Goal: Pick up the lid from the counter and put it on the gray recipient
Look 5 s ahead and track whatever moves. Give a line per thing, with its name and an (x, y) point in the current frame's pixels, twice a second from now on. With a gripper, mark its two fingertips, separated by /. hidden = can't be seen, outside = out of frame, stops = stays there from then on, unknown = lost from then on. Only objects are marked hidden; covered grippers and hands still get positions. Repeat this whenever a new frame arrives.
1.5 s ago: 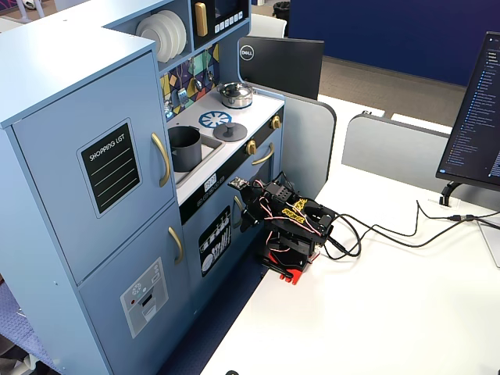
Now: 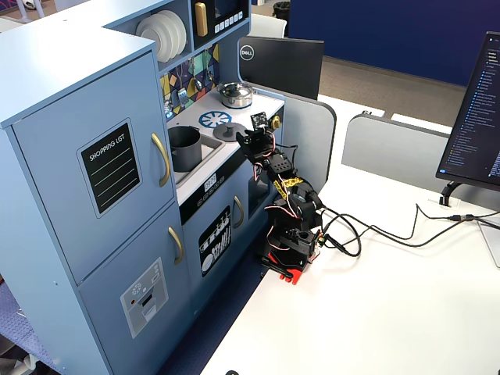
gray pot lid: (230, 131) (230, 131) (230, 131) (230, 132) (226, 124) (213, 116) (192, 124) (185, 131) (183, 134) stops
black robot gripper: (237, 134)/(246, 130) (229, 132)/(239, 129) (221, 130)/(232, 128) (221, 130)/(230, 127) (220, 122)/(225, 119) (207, 115)/(212, 111) (186, 123)/(190, 118) (179, 131)/(182, 126) (172, 136)/(176, 129) (191, 154)/(194, 148) (216, 175)/(218, 171)

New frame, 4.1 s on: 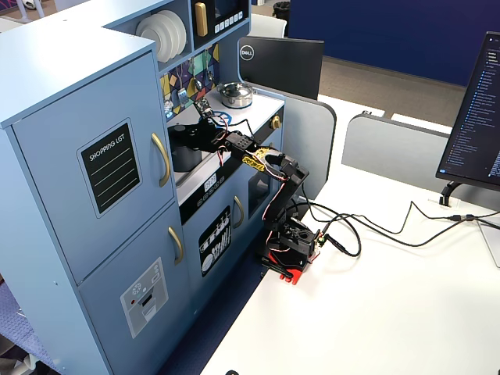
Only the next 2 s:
black robot gripper: (171, 138)/(174, 130) (196, 158)/(199, 153) (220, 185)/(221, 181) (235, 225)/(236, 223) (241, 233)/(242, 231)

